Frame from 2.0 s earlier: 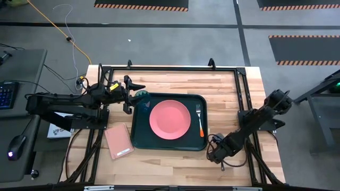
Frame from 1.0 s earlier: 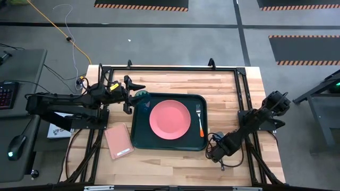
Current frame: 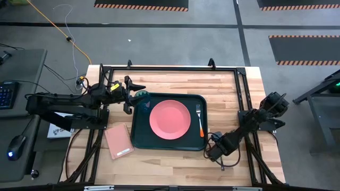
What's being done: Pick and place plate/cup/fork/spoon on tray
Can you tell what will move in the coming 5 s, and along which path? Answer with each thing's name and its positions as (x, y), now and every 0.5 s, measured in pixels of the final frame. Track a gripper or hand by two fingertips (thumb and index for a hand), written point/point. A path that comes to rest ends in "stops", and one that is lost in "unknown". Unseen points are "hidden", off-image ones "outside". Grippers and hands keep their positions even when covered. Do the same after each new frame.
black spoon: (221, 157) (220, 150) hidden hidden (194, 121) stops
robot's left gripper: (146, 87)/(146, 95) (146, 87)/(146, 95) (146, 88)/(146, 96) (147, 91)/(146, 99) (147, 91)/(146, 99) (147, 91)/(146, 99) (147, 91)/(146, 99) (147, 91)/(146, 99) (147, 91)/(146, 99) (147, 91)/(146, 99) (138, 91)/(137, 99)
robot's right gripper: (219, 151)/(221, 150) (219, 145)/(220, 145) (194, 125)/(194, 125) (193, 120)/(193, 120) (194, 120)/(194, 120) (193, 120)/(194, 120) (193, 120)/(194, 120) (194, 119)/(194, 119) (195, 117)/(195, 117) (204, 104)/(204, 103) (210, 104)/(210, 104)

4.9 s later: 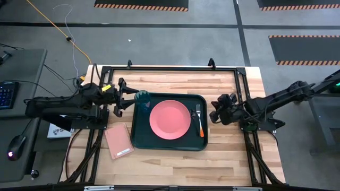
robot's left gripper: (139, 91)/(139, 99) (135, 91)/(135, 99) (134, 89)/(135, 97) (136, 101)/(136, 101) (133, 108)/(133, 108) (135, 111)/(135, 111) stops
robot's right gripper: (212, 102)/(212, 102) (199, 101)/(199, 101) (204, 95)/(204, 95) (210, 96)/(210, 96) (209, 98)/(209, 98) (209, 99)/(209, 99) (214, 98)/(214, 98) (215, 103)/(215, 103) (213, 106)/(213, 106) stops

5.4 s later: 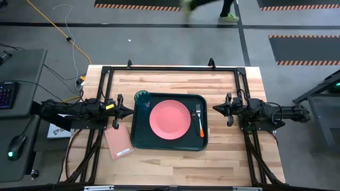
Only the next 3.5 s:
human hand: outside outside outside outside (0, 156)/(6, 149) (3, 151)/(11, 142) (4, 147)/(14, 137) (3, 147)/(13, 138)

